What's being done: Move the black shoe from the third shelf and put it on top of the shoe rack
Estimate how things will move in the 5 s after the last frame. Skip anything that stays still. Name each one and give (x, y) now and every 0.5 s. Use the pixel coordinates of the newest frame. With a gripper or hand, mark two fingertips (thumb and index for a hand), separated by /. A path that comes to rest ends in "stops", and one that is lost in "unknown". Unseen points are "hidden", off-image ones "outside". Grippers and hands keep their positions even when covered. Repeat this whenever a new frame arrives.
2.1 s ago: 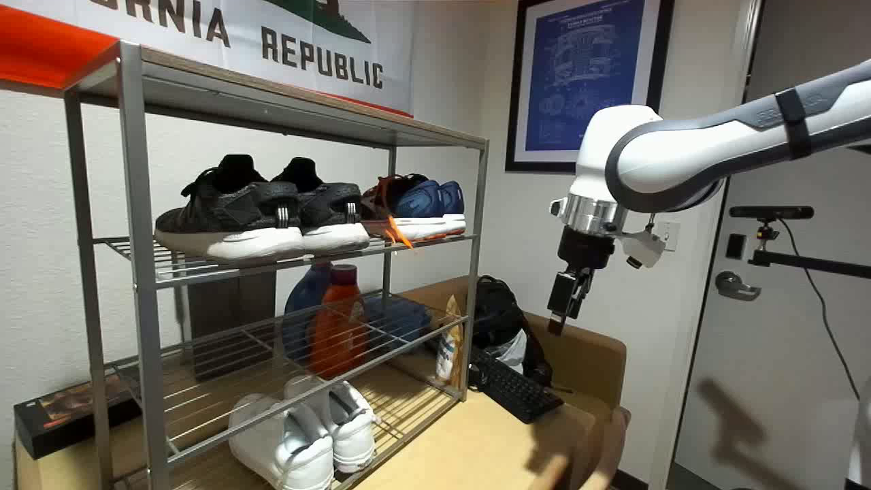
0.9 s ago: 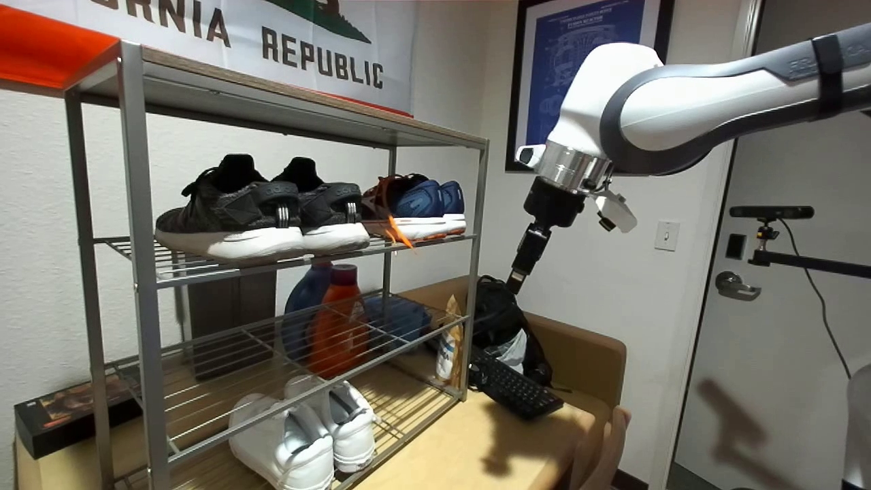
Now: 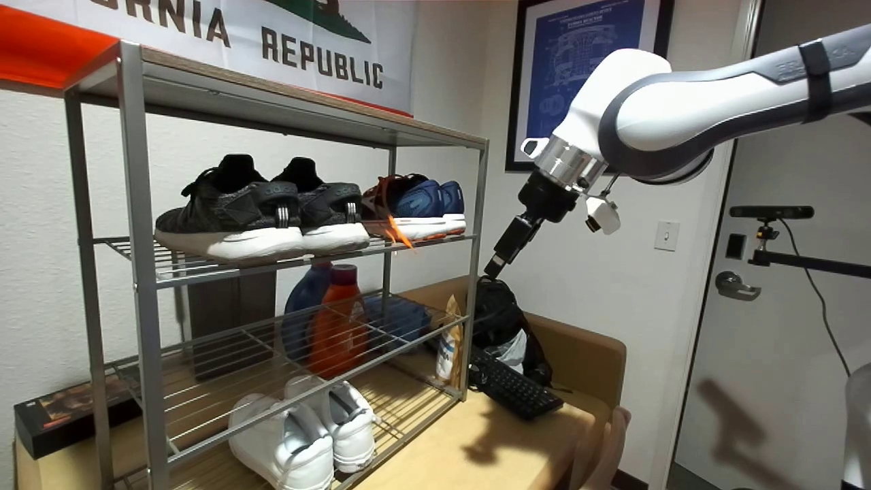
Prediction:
human hand holding controller: outside outside outside outside outside outside outside outside outside (864, 323)/(855, 340) (850, 327)/(837, 346)
gripper: (504, 261)/(490, 274) (468, 287)/(447, 300) (456, 309)/(423, 312) (461, 293)/(423, 283) (456, 264)/(419, 245) (452, 245)/(416, 218) (449, 255)/(411, 221) (448, 251)/(411, 212) (437, 234)/(407, 176) (416, 251)/(388, 187) (402, 212)/(383, 141)

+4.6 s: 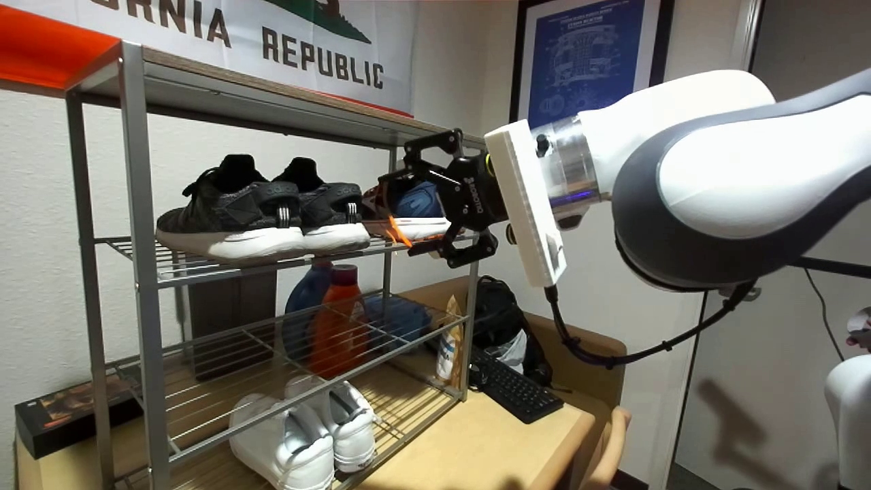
human hand holding controller: (864, 323)/(855, 340) (846, 328)/(833, 348) (831, 328)/(814, 348) outside outside outside outside outside (844, 359)/(833, 383) (856, 364)/(845, 386) (864, 358)/(856, 375)
gripper: (412, 247)/(385, 182) (401, 209)/(382, 139) (391, 217)/(374, 151) (392, 210)/(376, 149) (392, 209)/(374, 150) (394, 236)/(375, 182) (389, 216)/(369, 162) (385, 195)/(366, 144) (369, 194)/(349, 147) (354, 227)/(330, 180) (341, 226)/(326, 196)

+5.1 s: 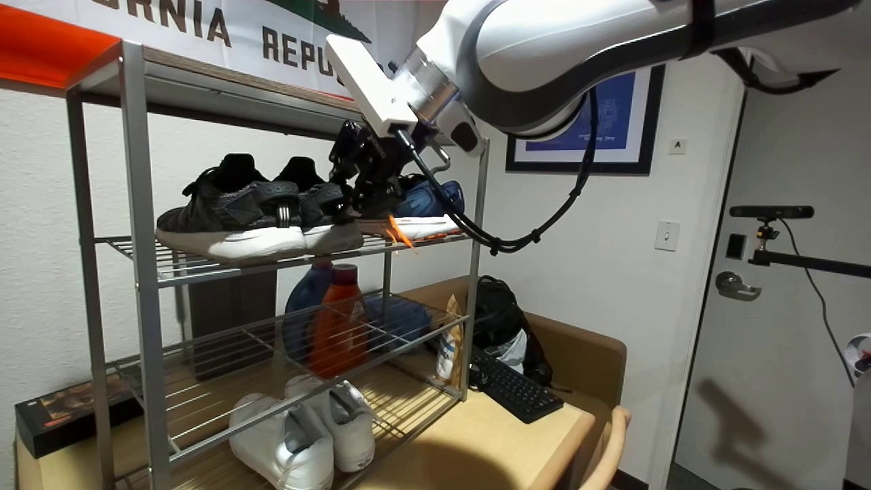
black knit sneaker with white sole: (306, 214) (306, 211) (321, 215) (345, 224) (382, 233) (409, 220) (436, 206) (457, 189) (468, 165) (475, 147) (485, 115)
gripper: (338, 220)/(326, 197) (336, 216)/(330, 205) (350, 215)/(343, 203) (387, 232)/(378, 220) (442, 249)/(432, 236) (489, 243)/(478, 229) (526, 225)/(514, 210) (551, 206)/(538, 190) (570, 185)/(558, 167) (579, 172)/(567, 154) (593, 146)/(582, 127)

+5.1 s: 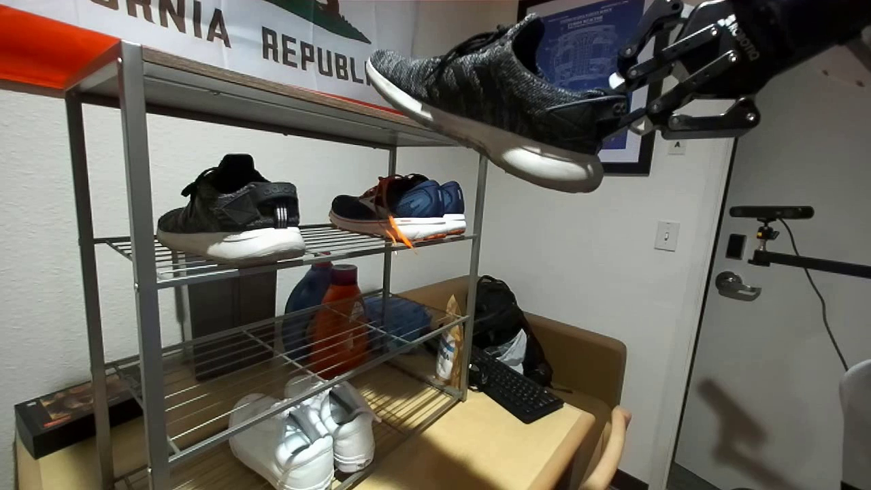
black knit sneaker with white sole: (489, 105) (505, 35) (484, 33) (460, 35) (435, 38) (422, 60) (413, 71) (405, 77) (396, 81) (391, 83) (389, 84)
human hand holding controller: outside (864, 207)/(849, 226) (842, 216)/(828, 235) (818, 227)/(804, 244) (793, 237)/(781, 253) (763, 248)/(752, 267) (746, 257)/(735, 277) (736, 266)/(725, 285) (728, 275)/(718, 289) (729, 276)/(719, 290) (735, 274)/(724, 291)
gripper: (597, 132)/(586, 113) (598, 58)/(590, 39) (551, 24)/(545, 8) (507, 26)/(502, 14) (492, 34)/(486, 24) (474, 55)/(468, 46) (455, 66)/(449, 58) (446, 66)/(440, 59) (435, 68)/(428, 62) (419, 80)/(412, 74) (413, 79)/(402, 68)

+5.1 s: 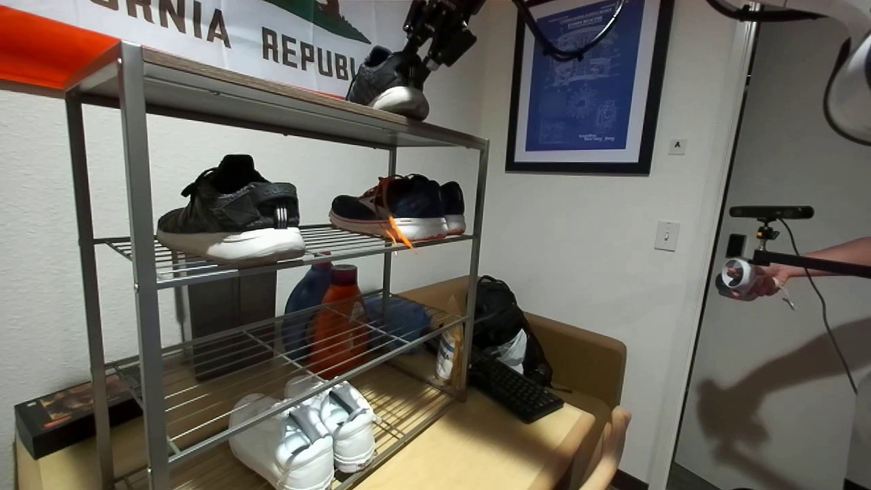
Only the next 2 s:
human hand holding controller: (736, 274)/(725, 291) (777, 269)/(766, 287) (817, 264)/(807, 283) (849, 260)/(840, 279) outside
gripper: (416, 79)/(401, 64) (443, 56)/(416, 28) (491, 4)/outside (503, 52)/(468, 19) (519, 118)/(477, 83)

